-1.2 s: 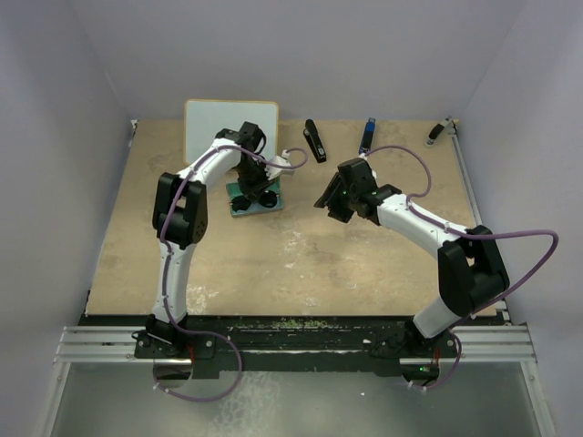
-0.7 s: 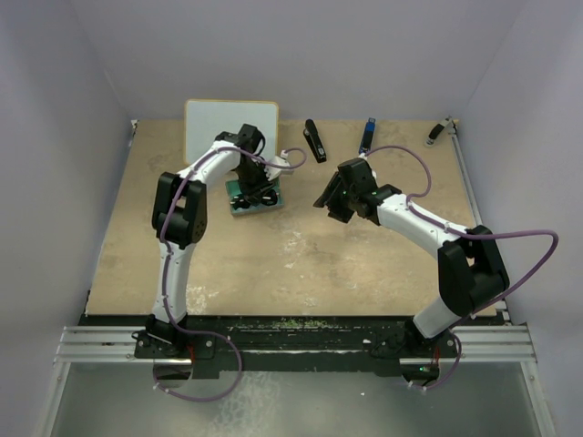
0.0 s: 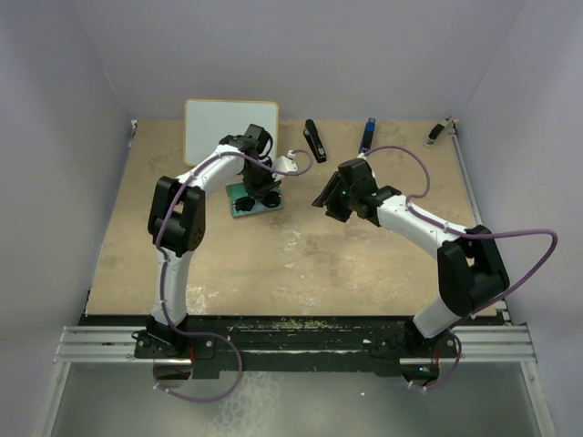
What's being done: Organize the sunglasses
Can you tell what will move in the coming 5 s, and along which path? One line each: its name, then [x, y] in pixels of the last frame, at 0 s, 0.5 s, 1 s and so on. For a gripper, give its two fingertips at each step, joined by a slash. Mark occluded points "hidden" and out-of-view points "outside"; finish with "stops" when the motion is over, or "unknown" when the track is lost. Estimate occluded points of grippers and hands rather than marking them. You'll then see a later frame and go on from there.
robot's left gripper: [261, 198]/[262, 200] [260, 197]/[261, 199] [255, 194]/[259, 203] [251, 187]/[257, 199] [237, 158]/[252, 176] [224, 156]/[242, 171] [227, 157]/[245, 171] [230, 158]/[247, 172] [235, 160]/[252, 173] [248, 174]/[249, 174] [250, 178]/[250, 178]
robot's right gripper: [314, 203]/[326, 212] [314, 203]/[326, 211] [311, 204]/[323, 212] [308, 211]/[319, 217] [289, 194]/[300, 198] [287, 201]/[297, 203] [283, 201]/[288, 201] [283, 201]/[285, 201] stops

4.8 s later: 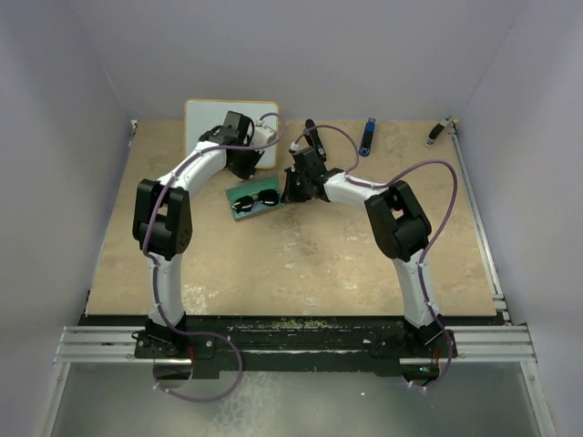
grey glasses case with green lining: [255, 198] [257, 206] [257, 208] [256, 213] [256, 215] [255, 217] [254, 219] [249, 220] [246, 221] stops
robot's left gripper: [249, 178]/[249, 178] [253, 192]/[253, 192] [253, 192]/[253, 192] [254, 198]/[254, 198] [259, 192]/[270, 201] [268, 199]/[289, 214] [265, 201]/[285, 214] [272, 202]/[289, 214] [261, 203]/[280, 216] [247, 152]/[273, 172] [196, 159]/[228, 181]
robot's right gripper: [283, 202]/[283, 202] [283, 202]/[283, 202] [282, 205]/[282, 205] [282, 211]/[282, 211] [282, 217]/[283, 217] [281, 218]/[282, 219] [283, 217]/[284, 218] [288, 218]/[290, 219] [298, 221]/[302, 226] [314, 186]/[332, 192] [347, 179]/[374, 181]

